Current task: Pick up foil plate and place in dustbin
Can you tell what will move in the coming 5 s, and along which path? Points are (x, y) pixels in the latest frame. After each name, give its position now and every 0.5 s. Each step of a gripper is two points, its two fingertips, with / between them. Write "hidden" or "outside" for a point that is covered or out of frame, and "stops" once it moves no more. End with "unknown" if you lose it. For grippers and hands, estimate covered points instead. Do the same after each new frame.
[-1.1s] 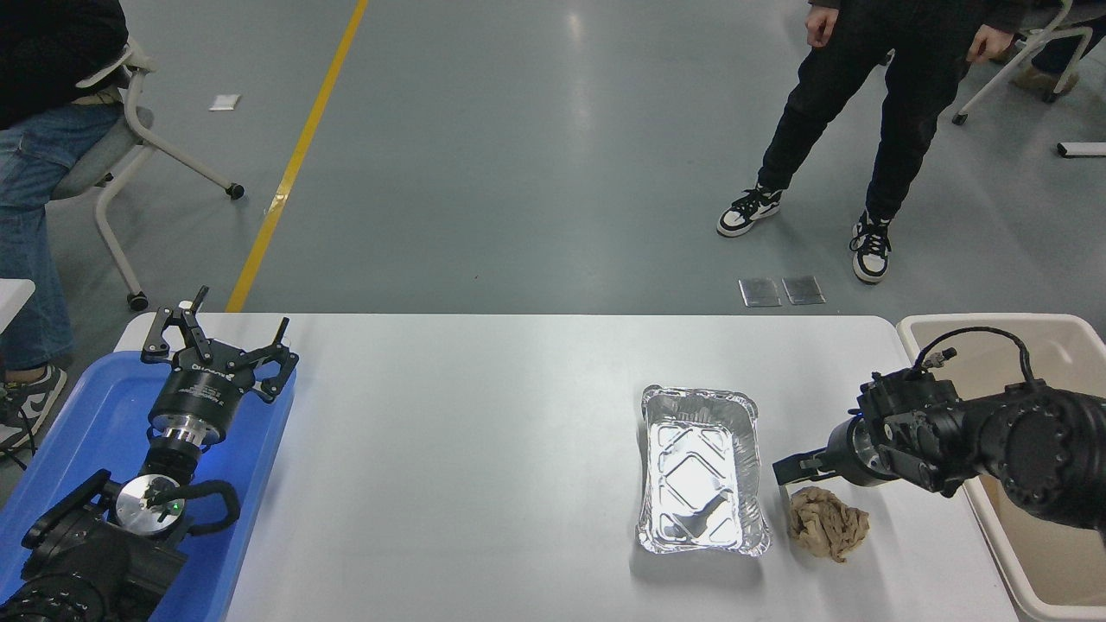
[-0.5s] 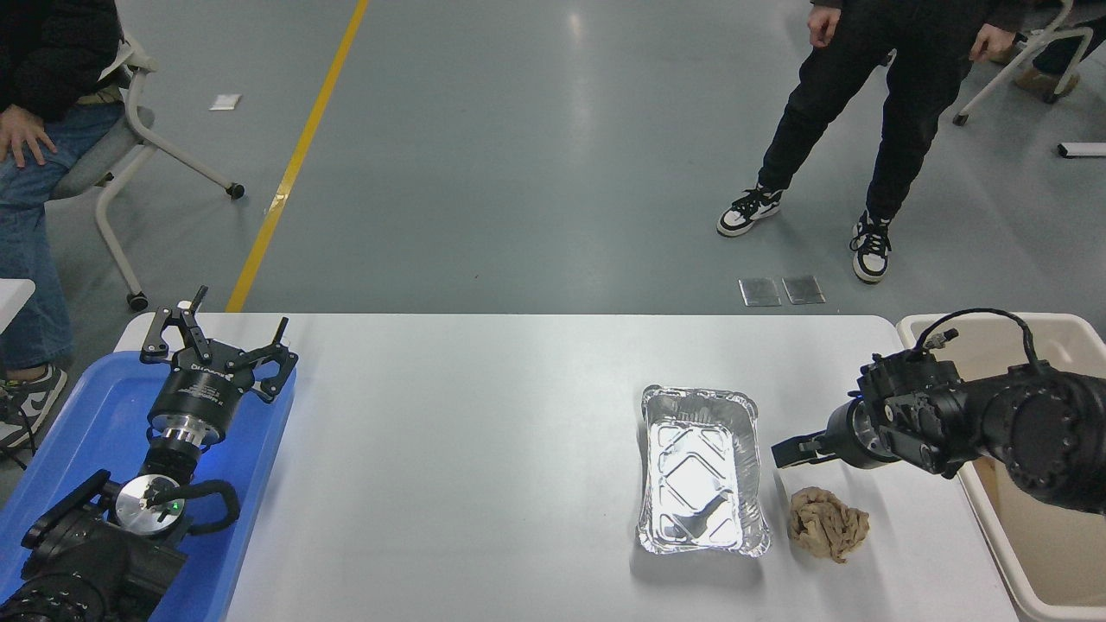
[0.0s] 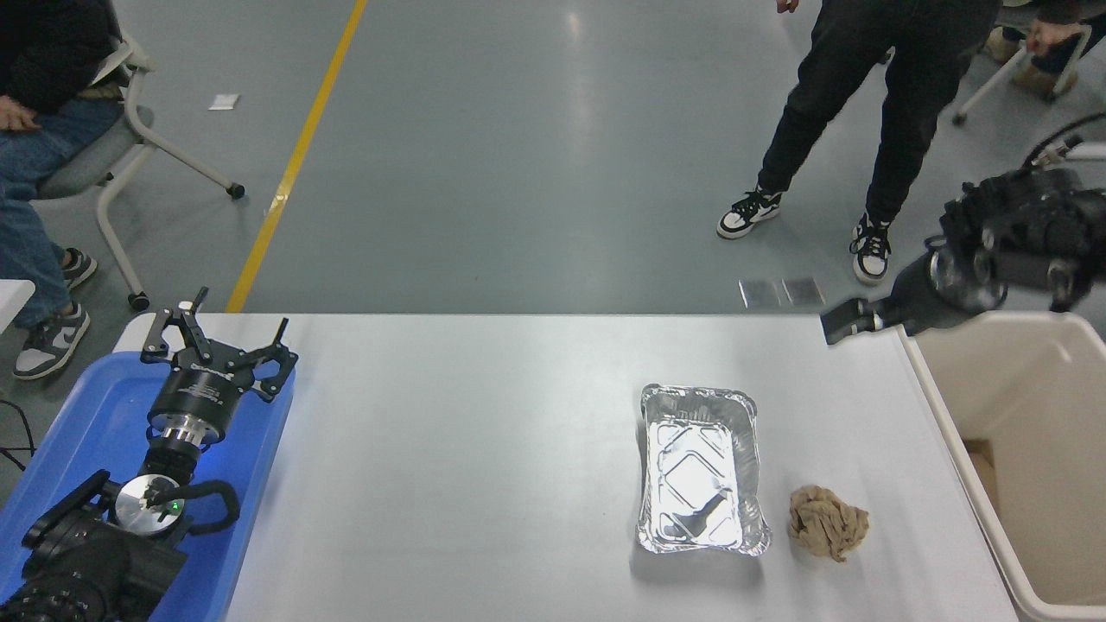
foil tray: (702, 470) (702, 470) (702, 470) (702, 470) (702, 470) (702, 470) (685, 474) (696, 431) (752, 345) (870, 275) (1021, 278)
robot's right gripper: (835, 338)/(909, 331) (851, 229)/(946, 220) (791, 297)/(888, 297) (783, 367)/(874, 365) (753, 392)/(826, 385) (719, 447)/(782, 442) (731, 464)/(731, 464) (733, 420)/(733, 420) (818, 289)/(818, 289) (884, 238)/(884, 238) outside

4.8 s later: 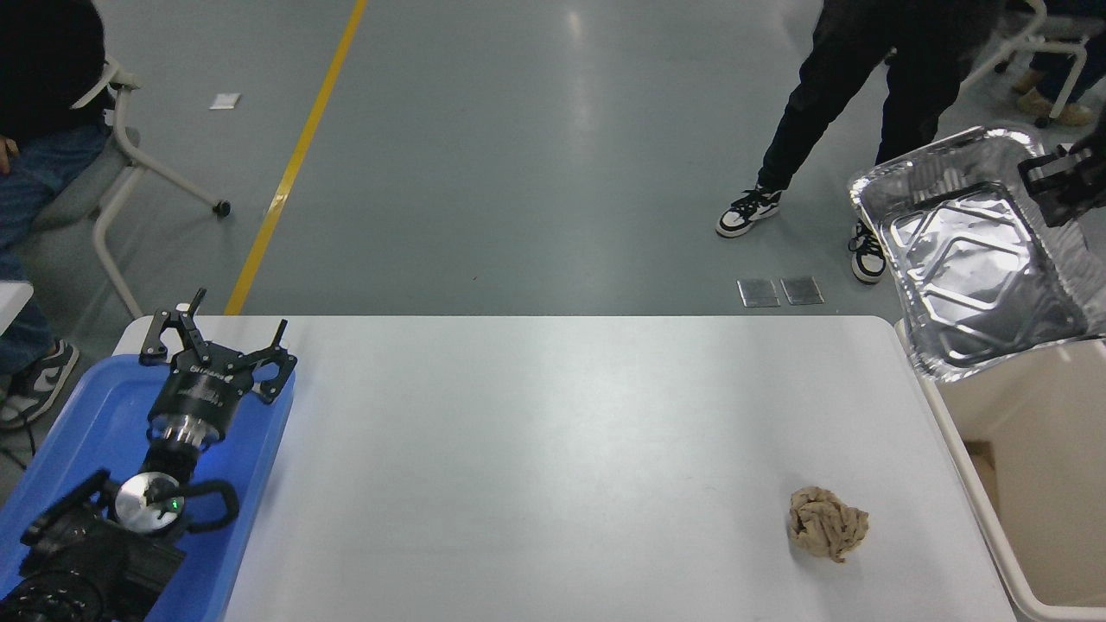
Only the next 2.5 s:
foil tray: (978, 252) (1080, 313) (1064, 404) (1031, 471) hidden hidden
robot's right gripper: (1050, 211)/(1050, 211) outside outside (1061, 431)/outside (1039, 395)/outside (890, 350)/(974, 347)

